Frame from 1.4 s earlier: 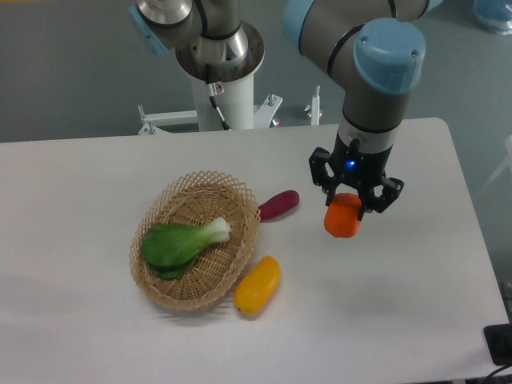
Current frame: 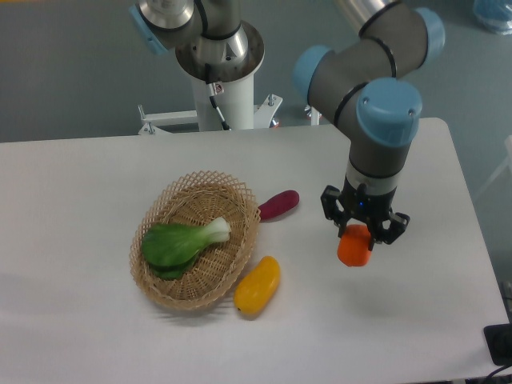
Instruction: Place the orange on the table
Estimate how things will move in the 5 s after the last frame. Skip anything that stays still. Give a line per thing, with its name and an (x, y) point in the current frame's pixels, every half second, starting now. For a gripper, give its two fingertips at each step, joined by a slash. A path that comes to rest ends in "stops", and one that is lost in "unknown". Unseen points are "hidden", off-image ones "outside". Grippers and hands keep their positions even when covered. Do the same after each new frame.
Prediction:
orange fruit: (355, 245) (357, 261) (349, 263) (346, 262) (345, 262) (343, 264) (340, 267) (322, 264) (307, 261) stops
gripper: (366, 244)/(346, 235) (370, 262)/(351, 255) (359, 261)/(341, 254) (358, 262)/(336, 253) (358, 262)/(335, 253) (357, 262)/(334, 252) (368, 264)/(327, 247) (373, 262)/(330, 246) (376, 262)/(333, 246) (416, 254)/(367, 237) (460, 198)/(407, 178)

